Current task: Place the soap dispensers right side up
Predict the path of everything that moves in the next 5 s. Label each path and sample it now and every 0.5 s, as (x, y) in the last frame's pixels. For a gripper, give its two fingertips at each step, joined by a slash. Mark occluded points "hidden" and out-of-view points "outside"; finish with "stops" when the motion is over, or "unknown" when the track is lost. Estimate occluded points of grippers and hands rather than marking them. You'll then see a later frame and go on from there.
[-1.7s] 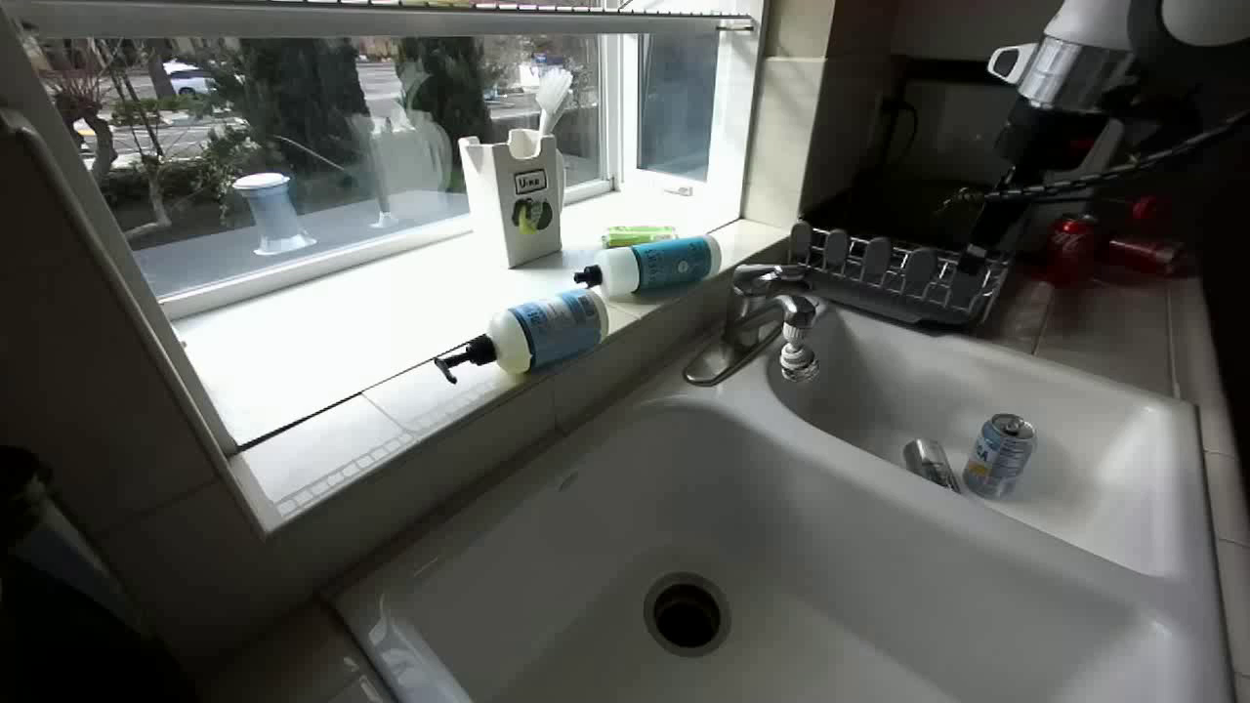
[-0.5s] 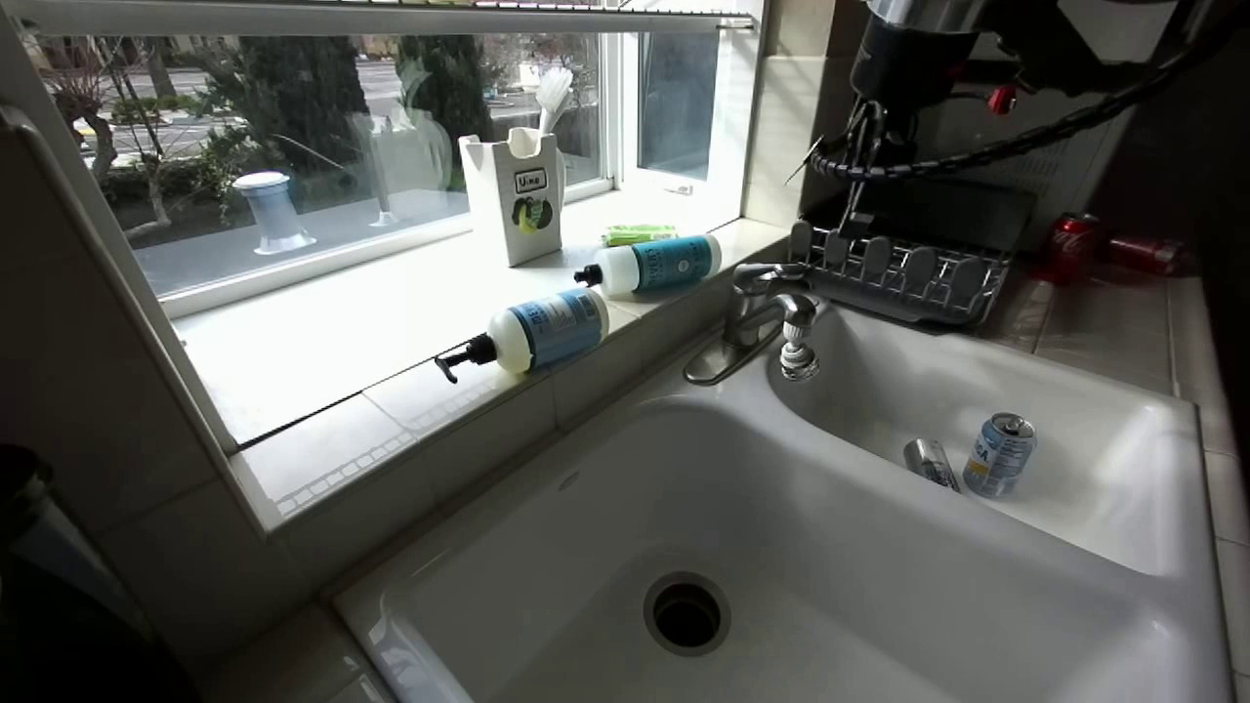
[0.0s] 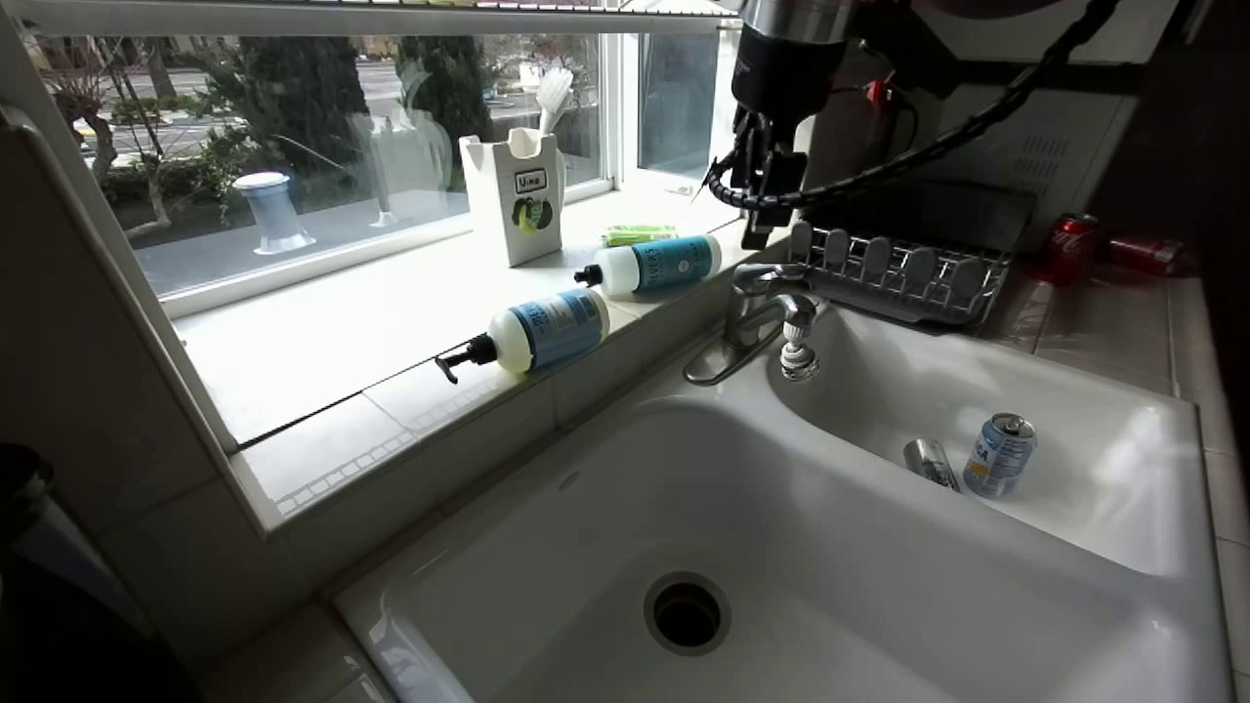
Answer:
soap dispenser with light blue label: (533, 336) (533, 336) (533, 336) (533, 336) (533, 336) (535, 336) (533, 320) (529, 300) (519, 284) (511, 282) (514, 295)
gripper: (740, 189)/(751, 245) (676, 206)/(697, 263) (573, 269)/(615, 330) (510, 294)/(565, 354) (498, 289)/(546, 343) (501, 317)/(542, 361) (508, 314)/(539, 349) (500, 267)/(519, 303) (502, 275)/(510, 313) (498, 243)/(497, 280) (501, 263)/(496, 298)

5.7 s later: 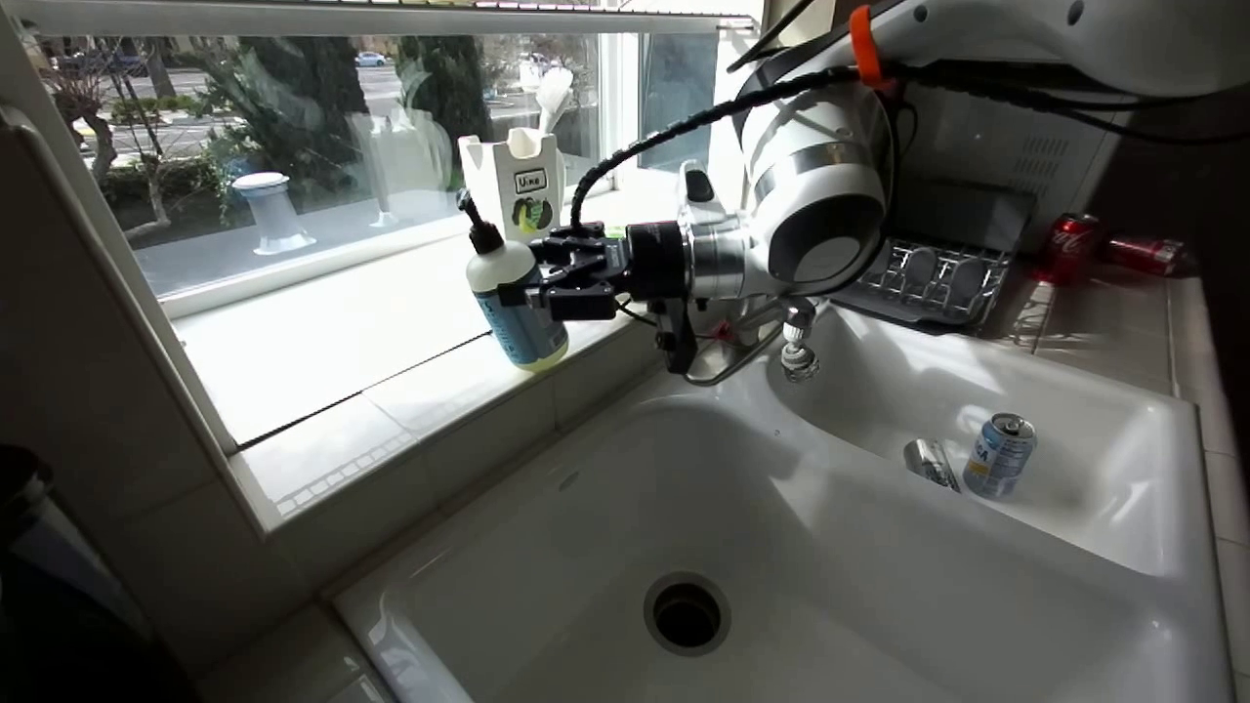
soap dispenser with light blue label: (514, 293) (509, 289) (496, 289) (478, 298) (465, 303) (465, 301) (487, 301) stops
gripper: (505, 259)/(499, 293) (500, 254)/(493, 289) (488, 254)/(481, 290) (461, 263)/(451, 300) (458, 268)/(446, 301) (459, 266)/(445, 295) (466, 259)/(449, 298) (467, 256)/(452, 298) (491, 235)/(479, 280) (533, 256)/(528, 306) (596, 246)/(600, 293)

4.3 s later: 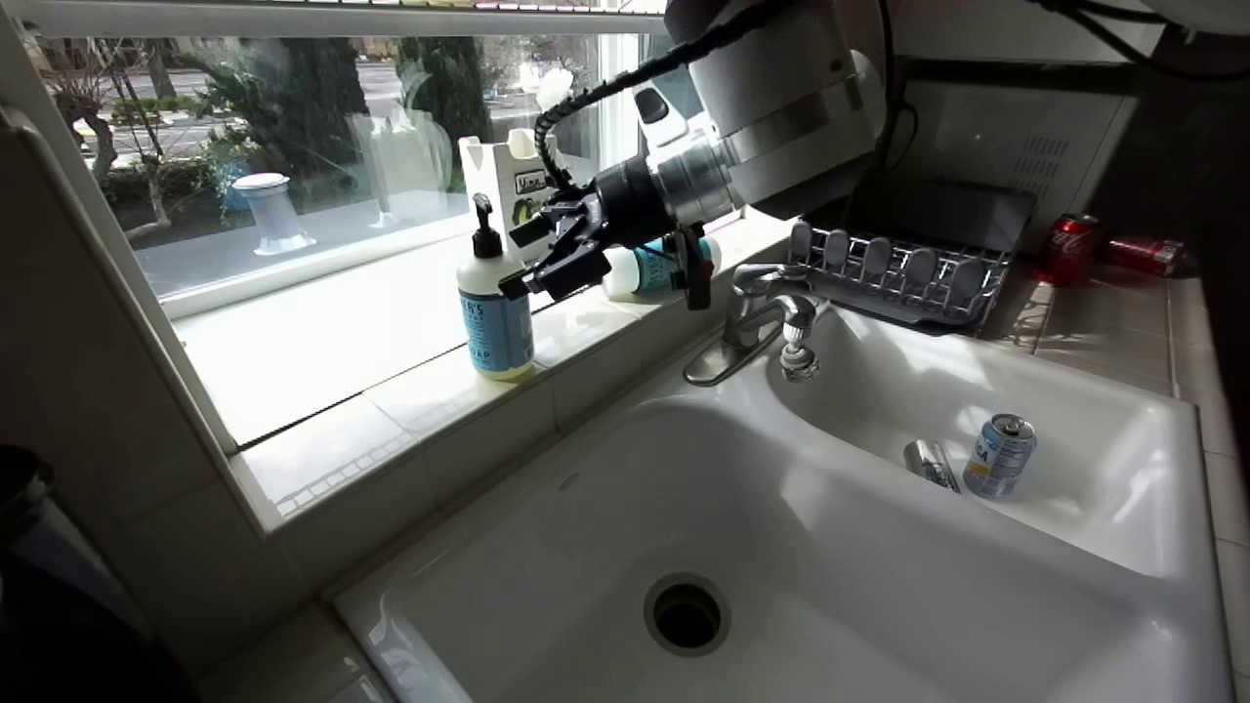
gripper: (513, 241)/(503, 289) (565, 268)/(565, 316) (608, 213)/(615, 260) (623, 182)/(627, 226) (643, 187)/(654, 225) (640, 192)/(665, 225) (621, 188)/(652, 222) (614, 190)/(641, 223) (614, 190)/(641, 223) (607, 227)/(634, 263) (614, 244)/(643, 281)

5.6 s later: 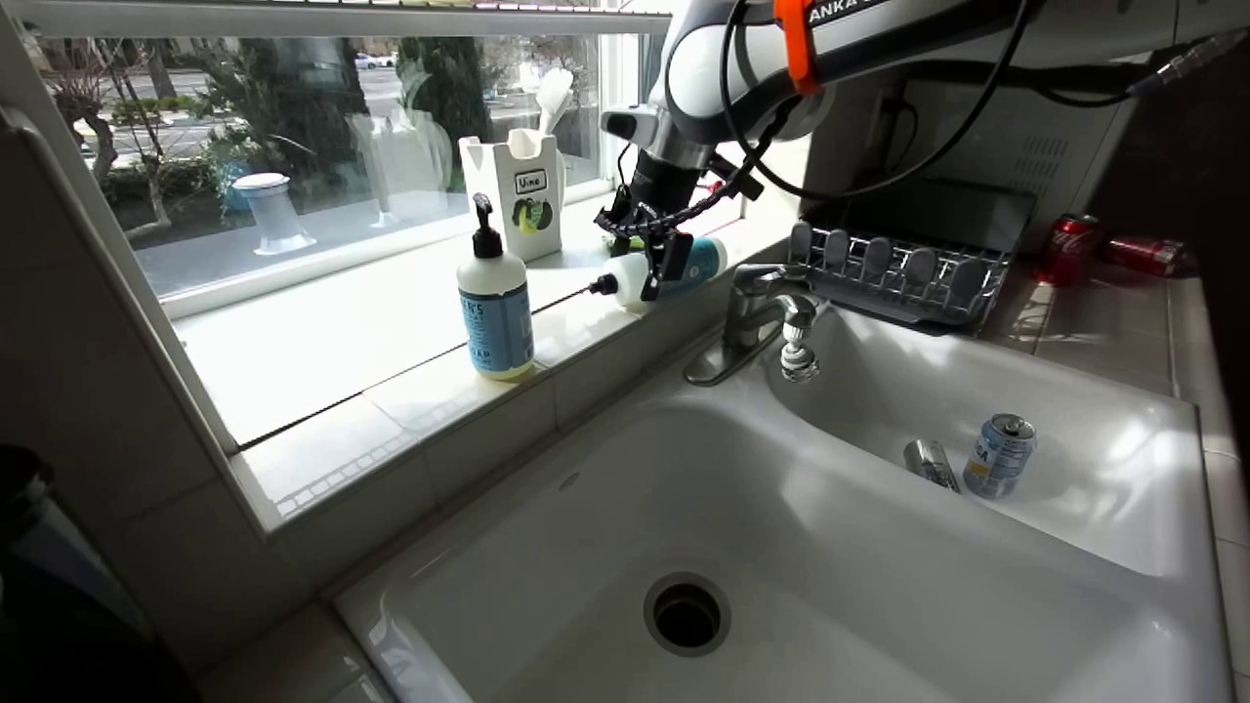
soap bottle with teal label: (664, 269) (648, 254) (632, 238) (617, 222) (614, 213) (625, 218) (622, 226) (623, 223) (624, 220) (627, 221) (635, 223)
gripper: (617, 262)/(647, 297) (619, 271)/(639, 295) (591, 221)/(610, 248) (574, 200)/(592, 226) (580, 175)/(601, 196) (596, 180)/(617, 196) (591, 180)/(608, 194) (601, 176)/(614, 187) (604, 174)/(616, 184) (604, 179)/(617, 189) (608, 176)/(625, 189)

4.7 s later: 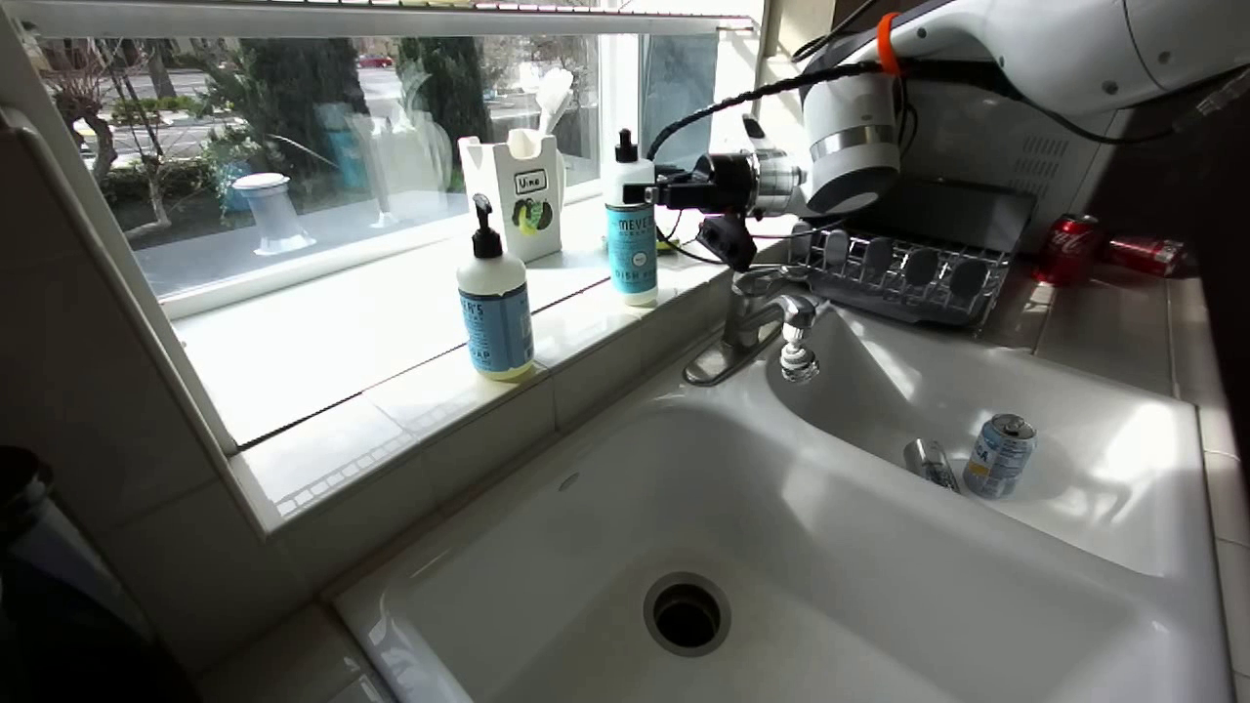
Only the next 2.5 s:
soap bottle with teal label: (629, 223) (638, 223) (649, 223) (660, 223) stops
gripper: (605, 179)/(622, 192) (616, 168)/(631, 182) (651, 141)/(662, 157) (665, 155)/(676, 169) (705, 129)/(714, 141) (749, 135)/(760, 137)

